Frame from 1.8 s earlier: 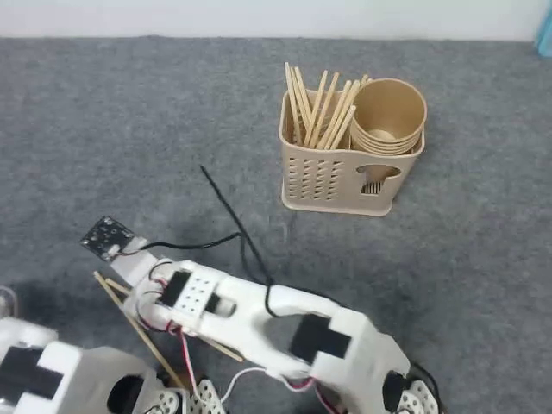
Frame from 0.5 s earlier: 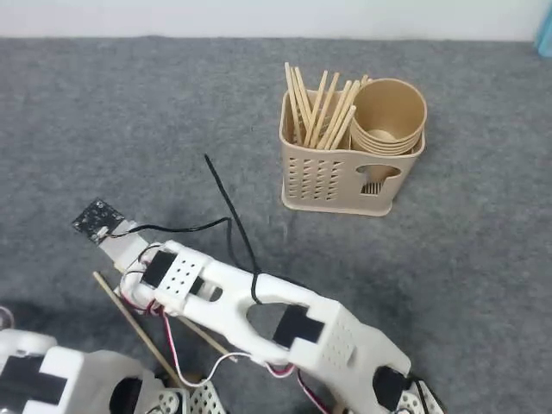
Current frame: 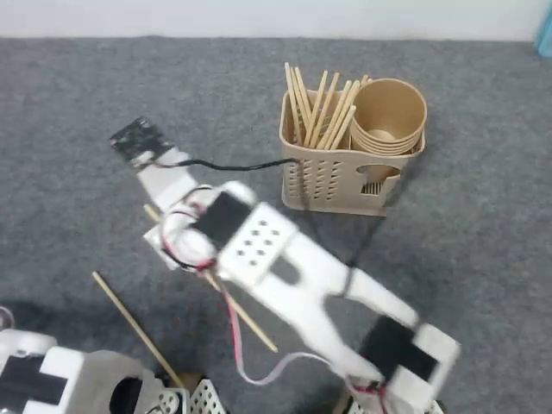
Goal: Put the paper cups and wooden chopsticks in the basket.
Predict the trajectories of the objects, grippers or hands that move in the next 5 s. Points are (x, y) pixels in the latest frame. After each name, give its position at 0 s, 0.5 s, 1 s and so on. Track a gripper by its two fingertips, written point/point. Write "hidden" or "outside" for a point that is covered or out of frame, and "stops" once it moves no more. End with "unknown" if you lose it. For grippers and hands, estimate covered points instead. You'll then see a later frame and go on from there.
wooden chopstick: (210, 278) (269, 223) (318, 88) (328, 79) (319, 124) (313, 144) (303, 147) stops
right gripper: (160, 228)/(166, 223) (245, 173)/(253, 169) (330, 37)/(343, 35) (337, 45)/(348, 43) (317, 103)/(326, 100) (288, 115)/(316, 101) (202, 172)/(227, 155) (156, 255)/(178, 233) (130, 309)/(149, 284) (120, 311)/(139, 287) (120, 309)/(138, 286)

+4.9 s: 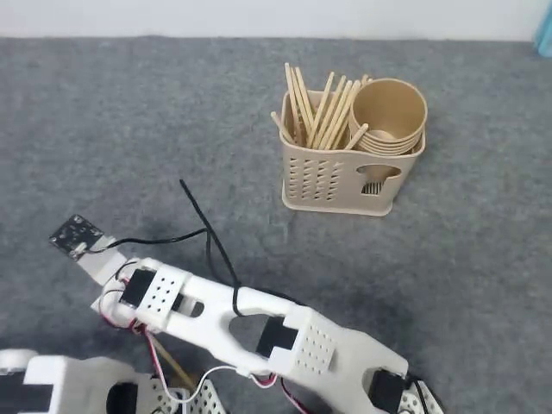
wooden chopstick: (147, 334) (149, 331) (150, 327) (152, 324) (151, 324) (148, 323) (139, 313) (139, 295) (160, 277) (146, 221) (155, 190)
left gripper: outside outside outside (97, 255)/(135, 255) (103, 265)/(127, 265) (104, 265)/(110, 265) (94, 264)/(99, 263) (101, 247)/(106, 246) (135, 221)/(140, 220) (123, 158)/(130, 156) (126, 135)/(135, 130)
right gripper: (112, 312)/(131, 289) (151, 295)/(167, 275) (190, 278)/(204, 262) (229, 260)/(240, 248) (235, 261)/(242, 253) (235, 261)/(242, 253) (246, 260)/(253, 253) (292, 258)/(298, 253) (366, 257)/(372, 254) (371, 248)/(377, 246) (371, 248)/(377, 246)

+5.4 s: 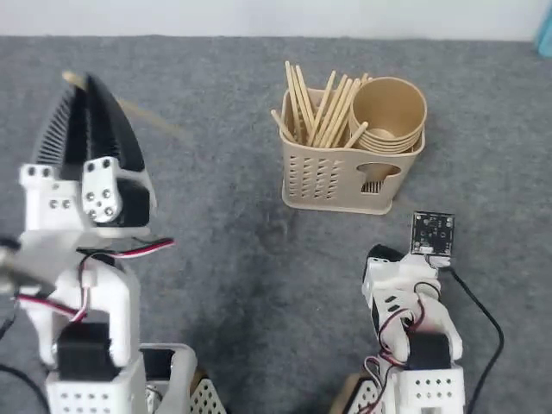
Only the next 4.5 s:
wooden chopstick: (127, 107) (229, 60) (275, 88) (313, 118) (324, 123) stops
left gripper: (79, 83)/(89, 76) (171, 30)/(184, 25) (242, 42)/(253, 39) (264, 52)/(305, 57) (230, 92)/(248, 96) (160, 154)/(168, 155) (153, 197)/(159, 196) (162, 230)/(168, 229) (158, 253)/(164, 252) (151, 267)/(157, 265)
right gripper: (374, 247)/(380, 245) (375, 247)/(381, 245) (374, 247)/(381, 246) (374, 248)/(380, 246) (374, 248)/(380, 246) (374, 251)/(380, 249) (368, 257)/(374, 255) (364, 270)/(370, 269) (365, 282)/(371, 280) (365, 284)/(371, 282)

